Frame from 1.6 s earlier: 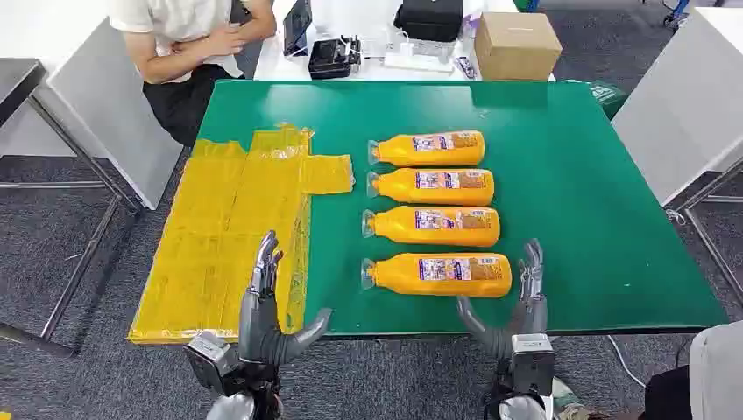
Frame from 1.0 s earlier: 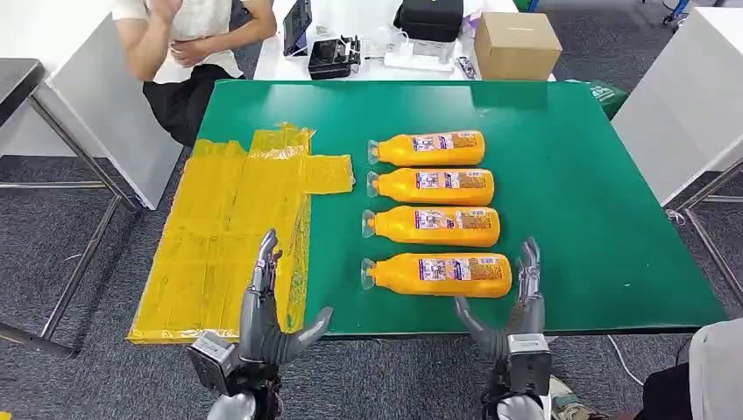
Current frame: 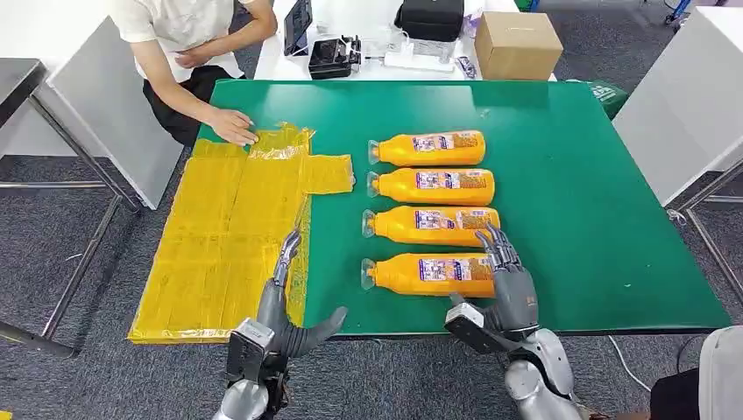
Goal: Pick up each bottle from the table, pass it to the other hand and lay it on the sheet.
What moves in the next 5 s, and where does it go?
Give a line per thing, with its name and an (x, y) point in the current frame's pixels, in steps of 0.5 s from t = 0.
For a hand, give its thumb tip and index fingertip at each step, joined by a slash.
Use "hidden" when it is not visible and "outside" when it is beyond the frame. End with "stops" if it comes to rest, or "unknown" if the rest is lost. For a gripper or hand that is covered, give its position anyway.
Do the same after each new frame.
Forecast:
orange detergent bottle: (439, 275) (439, 276) (439, 277) (439, 274) (439, 266) (431, 266) (409, 271) (374, 274) (339, 278) (306, 282) (296, 281)
left robot hand: (345, 309)/(297, 230) (346, 309)/(299, 230) (347, 309)/(301, 231) (348, 308)/(302, 230) (349, 308)/(302, 229) (347, 306)/(298, 228) (342, 304)/(295, 231) (338, 306)/(294, 240) (335, 307)/(293, 249) (329, 301)/(303, 247) (322, 293)/(297, 245)
right robot hand: (453, 297)/(481, 232) (453, 297)/(472, 236) (453, 296)/(463, 239) (455, 293)/(459, 242) (462, 285)/(464, 242) (457, 287)/(454, 248) (437, 295)/(429, 254) (402, 302)/(397, 258) (368, 308)/(365, 262) (338, 315)/(338, 267) (329, 319)/(325, 268)

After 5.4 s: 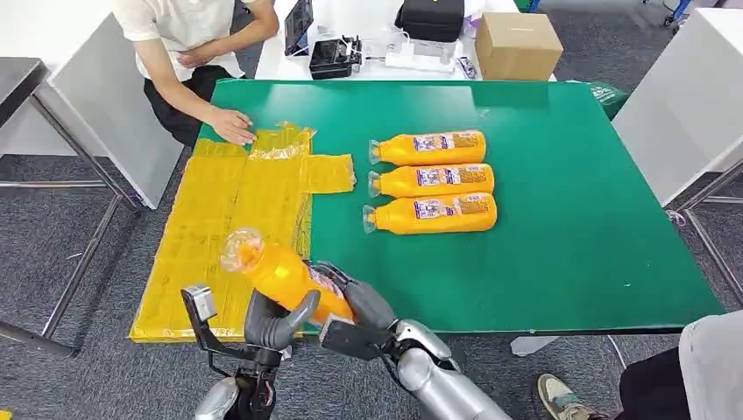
orange detergent bottle: (290, 281) (265, 279) (239, 256) (248, 243) (266, 245) (272, 247) stops
orange detergent bottle: (432, 213) (432, 213) (432, 213) (432, 213) (432, 213) (432, 213) (432, 213) (432, 213) (445, 222) (466, 237) (466, 239)
round white device with black base: hidden hidden (713, 168) (689, 181) (695, 176) (724, 158) hidden hidden hidden hidden hidden
left robot hand: (316, 292)/(282, 251) (291, 283)/(244, 254) (266, 263)/(214, 236) (272, 255)/(247, 219) (290, 261)/(287, 214) (304, 268)/(305, 210) (319, 269)/(309, 202) (303, 247)/(262, 179) (303, 271)/(256, 205) (323, 288)/(276, 219) (326, 284)/(277, 216)
right robot hand: (323, 328)/(310, 263) (323, 354)/(309, 280) (331, 372)/(312, 296) (337, 375)/(312, 300) (339, 374)/(309, 300) (341, 374)/(309, 301) (347, 376)/(315, 301) (362, 370)/(346, 297) (420, 317)/(426, 254) (470, 274)/(476, 219) (470, 265)/(475, 212)
man's left hand in image (his right): (251, 124)/(257, 138) (251, 124)/(256, 138) (251, 124)/(255, 138) (251, 125)/(256, 138) (252, 126)/(257, 139) (252, 126)/(258, 139) (252, 124)/(258, 137) (286, 138)/(294, 156) (391, 211)/(391, 233) (416, 231)/(408, 253) (417, 236)/(411, 256)
man's right hand in image (his left): (182, 52)/(180, 60) (182, 52)/(180, 60) (182, 52)/(180, 60) (182, 52)/(180, 60) (183, 53)/(180, 61) (178, 54)/(176, 63) (156, 61)/(154, 72) (156, 95)/(152, 104) (152, 111)/(147, 121) (152, 115)/(146, 127) (151, 116)/(144, 128)
bystander's hand: outside outside (673, 113)/(648, 135) (647, 131)/(624, 149) (651, 127)/(630, 146) (679, 107)/(658, 128) outside outside outside outside outside

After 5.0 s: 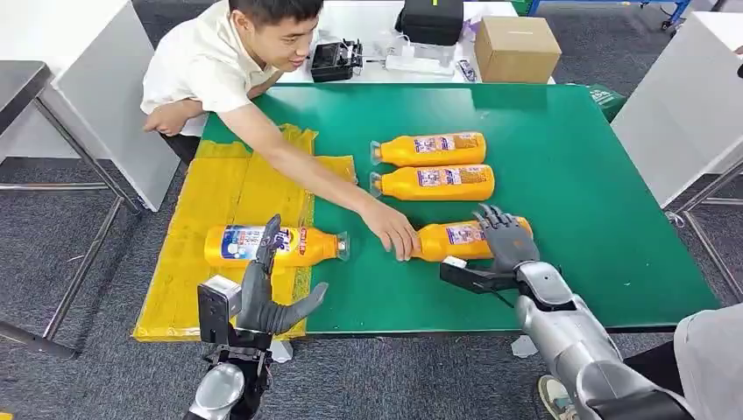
orange detergent bottle: (274, 246) (274, 246) (274, 246) (275, 184) (276, 134) stops
orange detergent bottle: (466, 239) (466, 242) (467, 241) (475, 243) (470, 246) (411, 255) (351, 265) (313, 270) (292, 267) (216, 255) (241, 256)
round white device with black base: hidden (741, 84) hidden hidden hidden hidden hidden hidden hidden hidden (724, 187)
left robot hand: (326, 284)/(277, 216) (325, 283)/(279, 216) (322, 283)/(276, 219) (318, 284)/(274, 224) (317, 286)/(276, 229) (328, 287)/(289, 229) (338, 289)/(303, 229) (342, 287)/(304, 232) (321, 277)/(273, 238) (248, 265)/(189, 241) (263, 270)/(256, 227)
right robot hand: (470, 265)/(475, 212) (476, 263)/(472, 210) (481, 261)/(476, 219) (492, 269)/(491, 226) (489, 279)/(491, 234) (429, 296)/(434, 244) (368, 312)/(377, 255) (329, 324)/(337, 256) (327, 334)/(331, 252) (355, 352)/(356, 274) (366, 340)/(358, 271)
man's left hand in image (his right): (417, 236)/(411, 256) (407, 229)/(407, 249) (277, 227)/(260, 258) (299, 180)/(288, 202) (317, 144)/(312, 159) (320, 151)/(316, 165) (322, 158)/(320, 171) (324, 162)/(323, 174) (305, 163)/(304, 174) (211, 164)/(209, 174) (218, 169)/(217, 180)

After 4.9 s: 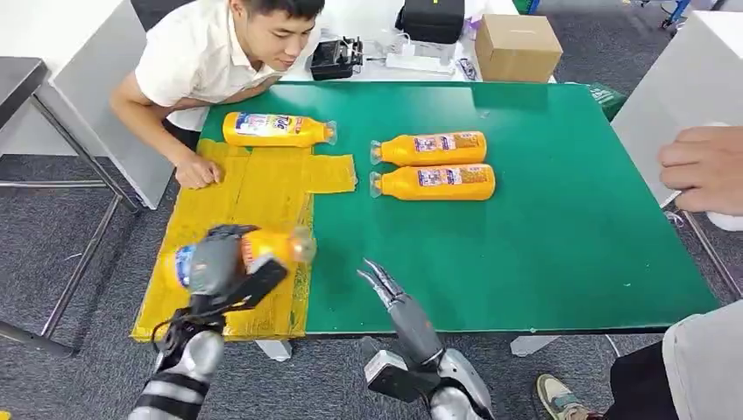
orange detergent bottle: (236, 256) (262, 253) (273, 255) (284, 257) (287, 259) (287, 259) (287, 259) (287, 259) (276, 192) (273, 158) (271, 151)
orange detergent bottle: (434, 182) (434, 182) (434, 182) (434, 182) (434, 182) (439, 193) (460, 248) (464, 256) (466, 245) (462, 237) (417, 237)
round white device with black base: (726, 186) (717, 193) hidden hidden hidden hidden hidden (736, 97) (740, 101) hidden hidden
left robot hand: (258, 271)/(250, 227) (285, 265)/(283, 225) (301, 270)/(300, 216) (318, 274)/(311, 209) (328, 265)/(306, 204) (323, 265)/(285, 202) (311, 298)/(267, 224) (310, 300)/(262, 226) (312, 290)/(266, 214) (314, 287)/(270, 211) (320, 298)/(290, 234)
right robot hand: (367, 341)/(359, 271) (363, 337)/(353, 268) (361, 336)/(351, 267) (363, 336)/(352, 267) (371, 339)/(362, 269) (399, 327)/(402, 261) (469, 296)/(480, 234) (484, 284)/(494, 225) (486, 271)/(490, 228) (483, 269)/(487, 229) (426, 288)/(442, 238)
man's left hand in image (his right): (218, 169)/(217, 180) (216, 169)/(215, 180) (217, 169)/(215, 180) (220, 168)/(218, 179) (255, 165)/(252, 177) (391, 181)/(388, 200) (408, 228)/(401, 249) (359, 229)/(351, 251) (309, 181)/(296, 197) (284, 177)/(275, 192) (282, 191)/(276, 202)
bystander's hand: (680, 135)/(659, 155) (659, 148)/(641, 170) (708, 121)/(689, 145) outside outside outside outside (741, 110)/(721, 87) (741, 117)/(723, 94) outside outside

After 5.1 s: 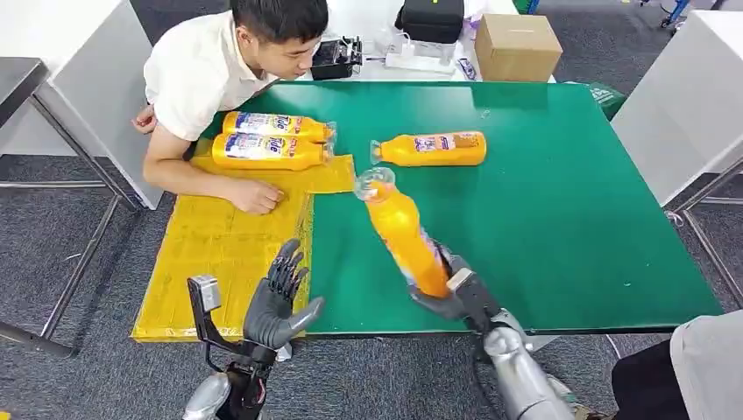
orange detergent bottle: (406, 238) (344, 261) (314, 271) (304, 272) (294, 274) (275, 263) (253, 251) (257, 257) (279, 256) stops
left robot hand: (322, 301)/(295, 240) (324, 296)/(286, 244) (321, 293)/(279, 246) (315, 289)/(275, 246) (309, 286)/(270, 246) (293, 280)/(262, 235) (275, 273)/(253, 220) (281, 274)/(273, 226) (305, 274)/(309, 231) (323, 276)/(326, 223) (331, 286)/(325, 222)
right robot hand: (412, 292)/(431, 240) (357, 316)/(371, 258) (329, 327)/(341, 263) (320, 331)/(331, 258) (312, 336)/(320, 253) (334, 344)/(337, 263) (365, 354)/(360, 276) (366, 349)/(359, 271) (364, 338)/(352, 257) (364, 335)/(351, 254) (367, 331)/(356, 255)
man's left hand in image (his right): (282, 194)/(276, 204) (278, 194)/(274, 206) (276, 194)/(272, 206) (276, 193)/(270, 206) (275, 193)/(268, 205) (266, 180)/(263, 195) (254, 165)/(255, 181) (257, 163)/(259, 179) (259, 164)/(261, 179) (262, 164)/(263, 179) (284, 145)/(284, 161)
bystander's hand: outside outside outside outside outside outside (724, 160)/(699, 181) (669, 181)/(647, 199) (680, 184)/(658, 204) (721, 189)/(698, 211) outside

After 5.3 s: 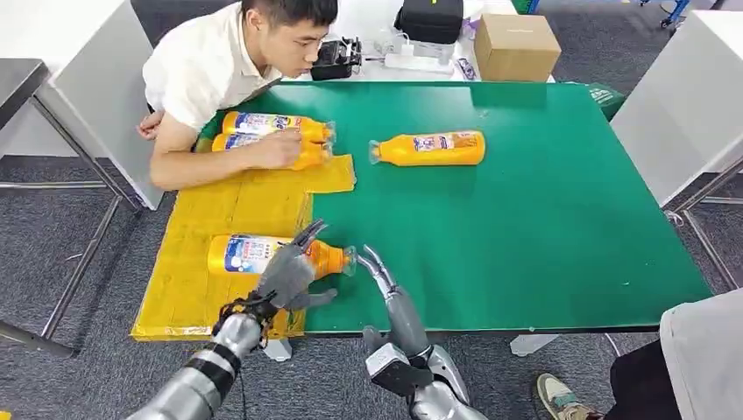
orange detergent bottle: (281, 255) (281, 255) (281, 255) (260, 234) (254, 199) (257, 184) (258, 180) stops
orange detergent bottle: (430, 149) (439, 161) (450, 256) (448, 254) (443, 250) (436, 246) (411, 244) (381, 243) (340, 252) (302, 268) (288, 277)
round white device with black base: hidden hidden hidden (724, 96) (726, 118) (738, 113) hidden hidden hidden hidden hidden
left robot hand: (336, 292)/(323, 222) (290, 277)/(247, 218) (309, 295)/(269, 225) (317, 297)/(279, 224) (323, 299)/(286, 223) (326, 301)/(293, 225) (321, 300)/(292, 234) (314, 299)/(287, 246) (318, 299)/(288, 254) (324, 300)/(294, 251) (323, 299)/(300, 241)
right robot hand: (368, 329)/(360, 256) (389, 321)/(426, 238) (479, 280)/(495, 216) (474, 282)/(477, 224) (469, 275)/(469, 222) (462, 268)/(459, 227) (433, 277)/(438, 234) (399, 291)/(413, 241) (362, 305)/(378, 251) (330, 318)/(347, 262) (318, 326)/(338, 269)
man's left hand in image (his right): (298, 132)/(298, 149) (404, 169)/(398, 188) (398, 241)/(394, 266) (326, 224)/(317, 242) (307, 192)/(299, 210) (289, 190)/(287, 208) (265, 204)/(262, 219) (240, 219)/(235, 233) (231, 225)/(225, 238) (228, 223)/(223, 241) (223, 220)/(218, 246)
man's right hand in image (his left): (144, 119)/(137, 129) (145, 119)/(139, 129) (145, 119)/(138, 129) (143, 119)/(136, 128) outside outside outside (131, 109)/(123, 117) (182, 102)/(174, 108) (208, 96)/(201, 101) (171, 100)/(165, 106)
bystander's hand: outside outside outside (728, 110)/(692, 91) (728, 132)/(698, 114) (737, 128)/(717, 111) outside outside outside outside outside

